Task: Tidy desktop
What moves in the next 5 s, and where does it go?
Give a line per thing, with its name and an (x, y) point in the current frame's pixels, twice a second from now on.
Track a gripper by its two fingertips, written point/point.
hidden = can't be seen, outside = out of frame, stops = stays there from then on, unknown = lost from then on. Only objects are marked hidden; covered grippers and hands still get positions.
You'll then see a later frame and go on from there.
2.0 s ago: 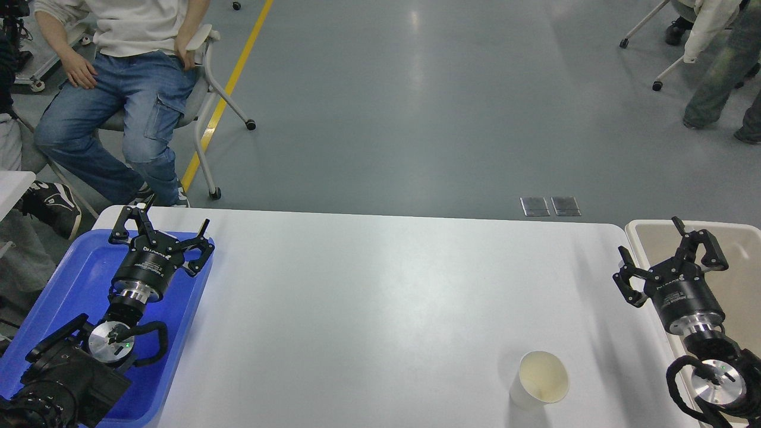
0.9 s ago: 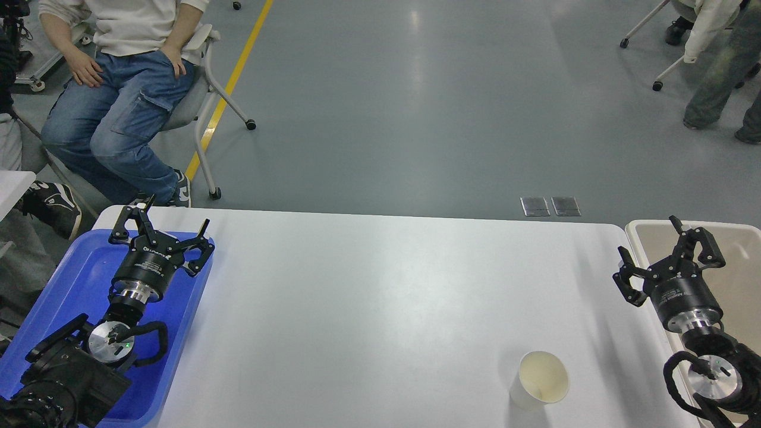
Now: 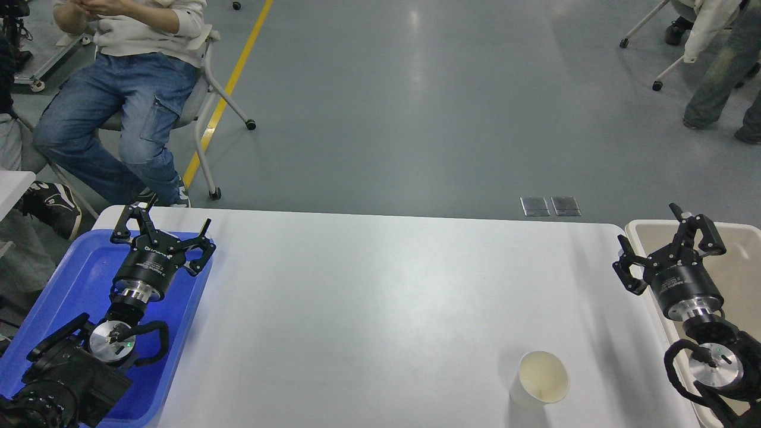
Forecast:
robot's right gripper: (677, 203)/(628, 231) (679, 199)/(630, 227) (677, 200)/(629, 228) (676, 190)/(629, 221) (672, 156)/(636, 198) (636, 143)/(623, 185) (581, 178)/(593, 200) (543, 244)/(568, 244) (523, 314)/(553, 295) (526, 347)/(554, 321) (529, 366)/(557, 339)

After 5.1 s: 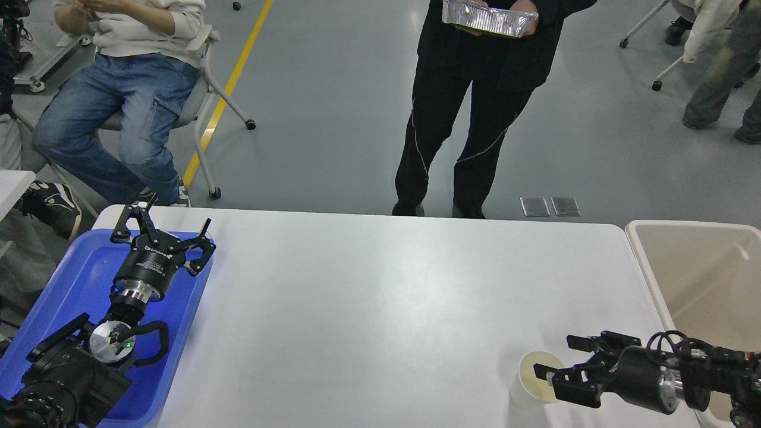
white paper cup: (540, 380) (540, 380) (538, 380) (532, 368) (551, 314) (570, 261) (587, 215) (592, 197) (618, 181) (660, 164) (714, 152)
robot's right gripper: (528, 369)/(557, 343) (527, 366)/(546, 349) (532, 356)/(532, 356) (529, 353)/(529, 353) (543, 307)/(543, 307) (569, 242)/(569, 242) (586, 187)/(586, 187) (591, 171)/(591, 171) (613, 159)/(613, 159) (668, 142)/(668, 142) (746, 132)/(746, 132)

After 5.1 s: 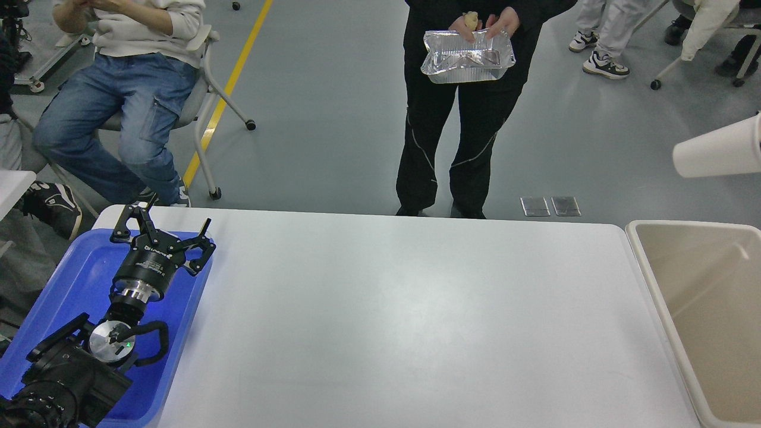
white paper cup: (724, 150) (749, 173) (758, 218) (759, 269) (751, 295) (755, 301) (702, 332) hidden hidden hidden hidden
robot's right gripper: (759, 136)/(759, 136) outside outside outside outside outside outside outside outside outside (755, 187)/(731, 230)

